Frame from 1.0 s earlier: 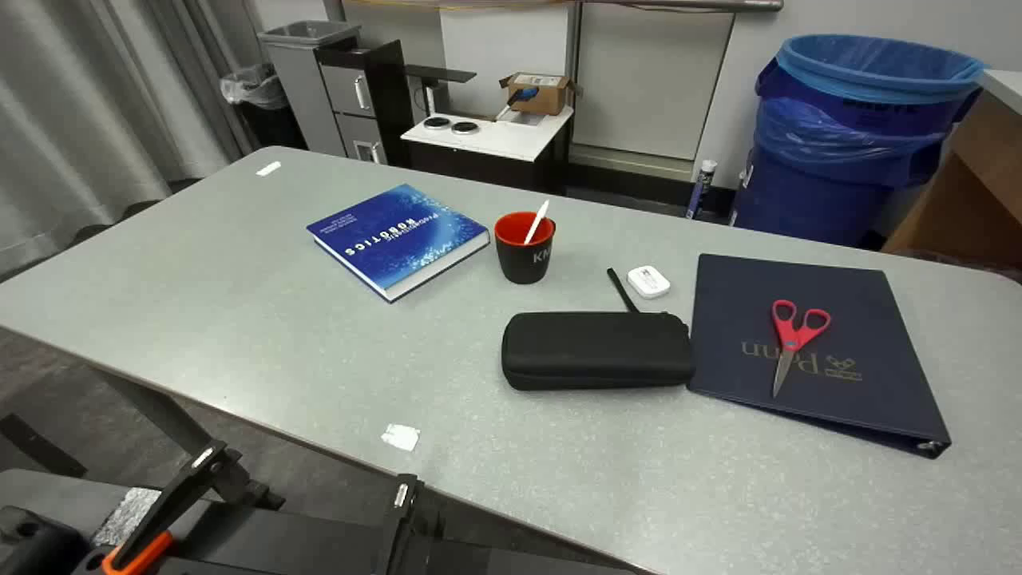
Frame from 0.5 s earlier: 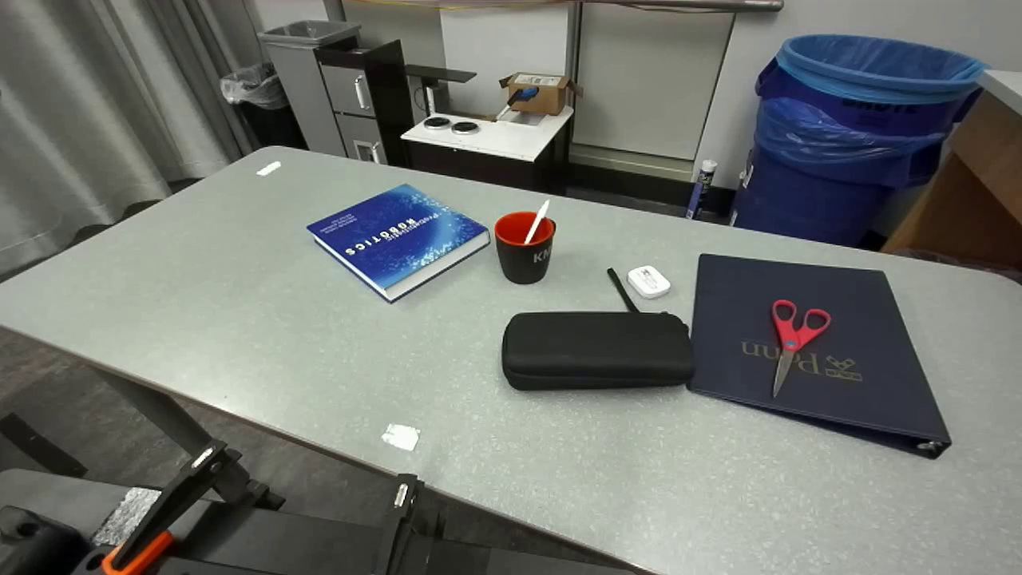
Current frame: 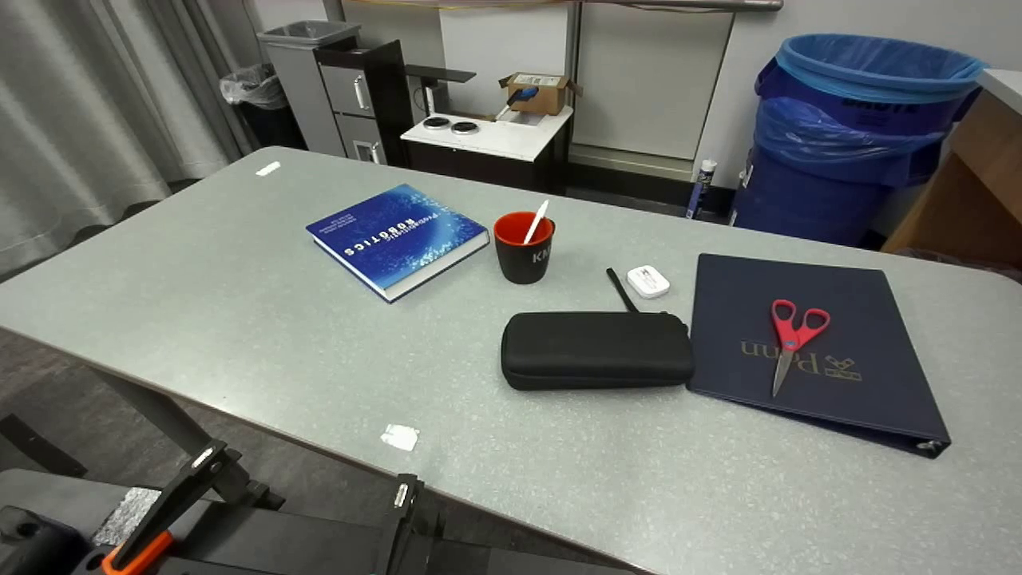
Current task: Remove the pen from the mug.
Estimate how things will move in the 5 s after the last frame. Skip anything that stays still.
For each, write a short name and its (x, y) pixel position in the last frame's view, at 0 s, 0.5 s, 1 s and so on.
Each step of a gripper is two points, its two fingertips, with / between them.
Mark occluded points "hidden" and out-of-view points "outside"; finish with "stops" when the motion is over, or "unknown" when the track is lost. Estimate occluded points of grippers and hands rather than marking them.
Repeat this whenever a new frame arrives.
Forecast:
white pen: (530, 235) (530, 235) (530, 235) (530, 235) (530, 235) (530, 235) (530, 235) (530, 235) (530, 235) (527, 216) (524, 197)
gripper: outside outside (448, 71)/(394, 73) (487, 96)/(438, 94) (535, 125)/(486, 120) (570, 176)/(526, 166) (572, 176)/(528, 167) (563, 200)/(524, 188) (552, 212)/(526, 204) (540, 208)/(536, 207) (541, 182)/(541, 182)

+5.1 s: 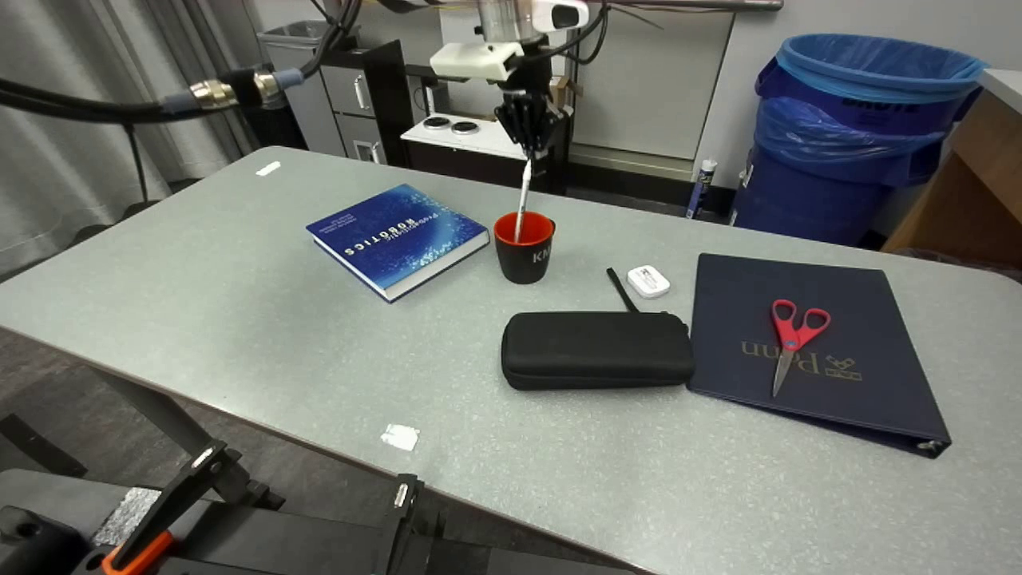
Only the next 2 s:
white pen: (524, 195) (503, 244) (482, 293) (479, 330) (506, 340)
gripper: (540, 174)/(539, 174) (491, 173)/(490, 173) (481, 265)/(480, 265) (492, 299)/(482, 299) (509, 287)/(471, 287)

